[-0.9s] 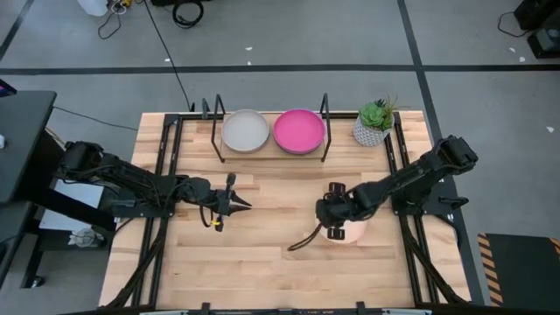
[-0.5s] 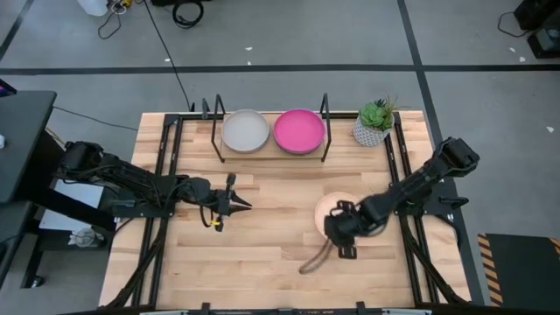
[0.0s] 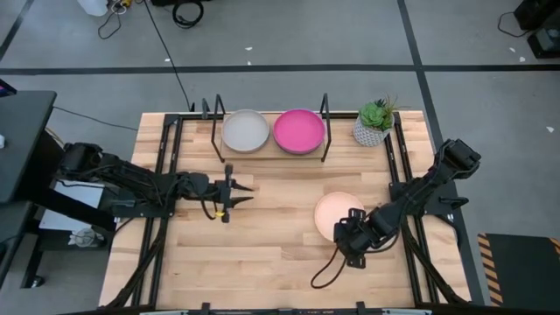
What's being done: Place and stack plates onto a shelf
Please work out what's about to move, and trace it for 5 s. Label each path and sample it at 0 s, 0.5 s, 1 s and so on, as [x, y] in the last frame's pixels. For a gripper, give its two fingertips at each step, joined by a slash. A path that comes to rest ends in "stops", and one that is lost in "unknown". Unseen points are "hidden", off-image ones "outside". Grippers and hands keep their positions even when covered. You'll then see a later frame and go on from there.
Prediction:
peach plate: [340, 218] [340, 218] [338, 219] [323, 224] [306, 221] [293, 219] [291, 213] [272, 172] [251, 135] [247, 128] [248, 131]
robot's left gripper: [254, 193]/[254, 198] [255, 190]/[254, 198] [255, 199]/[254, 206] [268, 211]/[263, 220] [284, 215]/[277, 225] [285, 218]/[281, 223] [282, 221]/[281, 223] [266, 174]/[266, 175] [248, 137]/[248, 139] [247, 135]/[248, 141] [248, 142]/[250, 152]
robot's right gripper: [346, 249]/[347, 237] [346, 252]/[345, 240] [352, 247]/[351, 242] [334, 248]/[334, 248] [317, 242]/[317, 242] [308, 245]/[308, 244] [308, 242]/[307, 238] [328, 213]/[330, 204] [323, 216]/[324, 208] stops

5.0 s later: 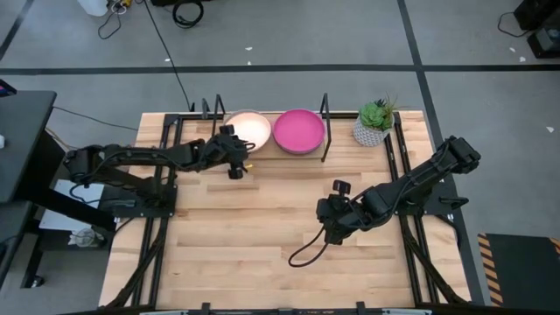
robot's left gripper: [248, 142]/[250, 152] [252, 143]/[254, 152] [258, 154]/[258, 163] [245, 162]/[246, 170] [228, 170]/[228, 178] [220, 176]/[220, 184] [214, 183]/[214, 188] [205, 189]/[205, 190] stops
robot's right gripper: [321, 216]/[322, 207] [321, 215]/[323, 207] [326, 211]/[327, 203] [328, 202]/[329, 194] [326, 185]/[328, 178] [330, 175]/[332, 168] [337, 173]/[338, 167] [340, 166]/[342, 161] [343, 161]/[345, 156] stops

